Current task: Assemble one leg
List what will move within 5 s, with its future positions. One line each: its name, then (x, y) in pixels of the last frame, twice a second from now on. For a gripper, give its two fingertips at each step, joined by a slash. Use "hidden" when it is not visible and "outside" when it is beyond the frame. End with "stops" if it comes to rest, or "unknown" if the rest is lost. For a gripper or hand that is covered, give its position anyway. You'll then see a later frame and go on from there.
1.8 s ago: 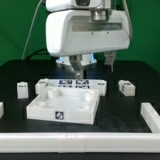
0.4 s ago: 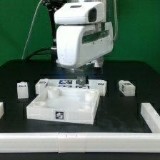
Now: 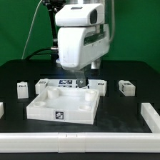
white square tabletop: (64, 105) (64, 105) (64, 105) (64, 105) (64, 105) (64, 105) (64, 106) (66, 106) (83, 111) (84, 112) (100, 116)
gripper: (84, 84)/(94, 77) (71, 90)/(74, 81) (70, 90)/(74, 82) (74, 87)/(77, 79) (71, 99)/(74, 89) (71, 96)/(73, 91) (72, 94)/(72, 93) (72, 94)/(72, 93) (84, 98)/(84, 97) (84, 98)/(84, 97) (95, 101)/(95, 100)

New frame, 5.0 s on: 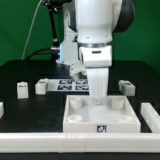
white square tabletop: (100, 116) (116, 120) stops
gripper: (95, 101)/(95, 100) (108, 106)/(108, 105) (109, 107)/(109, 106) (109, 111)/(107, 103) (109, 112)/(107, 102) (108, 94)/(108, 85) (106, 93)/(110, 85) (102, 91)/(118, 85) (110, 87)/(132, 84) (115, 87)/(137, 84) (121, 86)/(142, 83)

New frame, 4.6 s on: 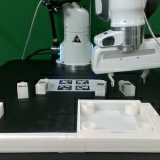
white table leg with tags: (127, 88) (127, 88) (127, 88) (127, 88) (127, 88) (127, 88) (127, 83) (131, 72) (134, 70) (139, 69) (142, 70)
gripper: (118, 86)/(140, 84) (120, 86)/(141, 84) (120, 86)/(140, 84) (116, 86)/(136, 84) (117, 88)/(136, 87) (122, 88)/(131, 87) (122, 87)/(131, 86) (127, 66)/(136, 66) (130, 73)/(140, 72) (132, 66)/(143, 65) (137, 67)/(147, 65)

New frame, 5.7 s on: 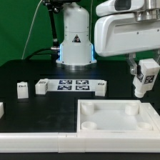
white table leg with tags: (146, 77) (146, 80) (142, 88) (146, 98) (147, 105) (147, 108) (148, 111) stops
gripper: (139, 73)/(151, 71) (139, 76)/(151, 74) (134, 81)/(146, 79) (138, 94)/(151, 92) (139, 99)/(152, 97) (139, 106)/(151, 104) (135, 107)/(156, 103) (132, 107)/(159, 102) (134, 97)/outside (131, 101)/(158, 94) (130, 102)/(158, 95)

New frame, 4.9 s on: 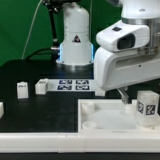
gripper: (130, 102)/(158, 95) (133, 101)/outside (141, 99)/(154, 96) (140, 99)/(155, 98) (140, 97)/(154, 100) (136, 95)/outside (133, 99)/outside (133, 104)/outside (140, 103)/(152, 100) (138, 102)/(153, 100) (137, 101)/(152, 103)

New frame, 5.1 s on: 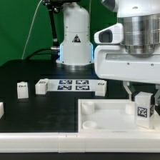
gripper: (138, 101)/(152, 103) (138, 101)/(151, 104) (131, 101)/outside (134, 105)/outside (136, 106)/(153, 102) (139, 105)/(154, 104) (137, 104)/(151, 106) (138, 103)/(149, 106) (131, 102)/(159, 107) (130, 104)/outside (133, 107)/(159, 103)

